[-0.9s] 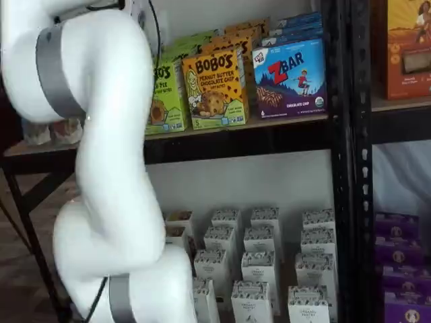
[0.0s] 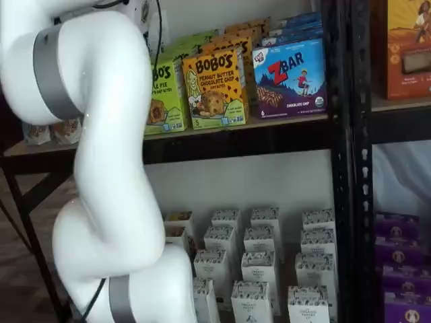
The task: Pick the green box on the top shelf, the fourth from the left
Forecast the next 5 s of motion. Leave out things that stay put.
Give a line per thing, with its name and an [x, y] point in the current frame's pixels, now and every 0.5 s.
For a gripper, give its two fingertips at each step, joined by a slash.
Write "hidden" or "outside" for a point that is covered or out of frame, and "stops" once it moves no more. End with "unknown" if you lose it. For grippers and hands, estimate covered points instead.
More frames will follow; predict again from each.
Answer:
white gripper with black fingers: [133, 75]/[144, 69] [139, 75]/[150, 69] [147, 77]/[158, 71] [152, 81]/[163, 74] [156, 84]/[166, 77] stops

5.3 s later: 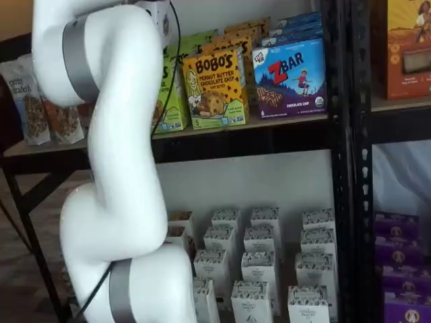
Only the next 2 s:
green Bobo's apple pie box: [160, 96] [157, 93] [147, 85] [145, 85] [153, 92]
white gripper with black fingers: [156, 83]/[164, 78] [153, 81]/[160, 75] [143, 73]/[150, 68] [141, 73]/[149, 67] [148, 80]/[156, 74]

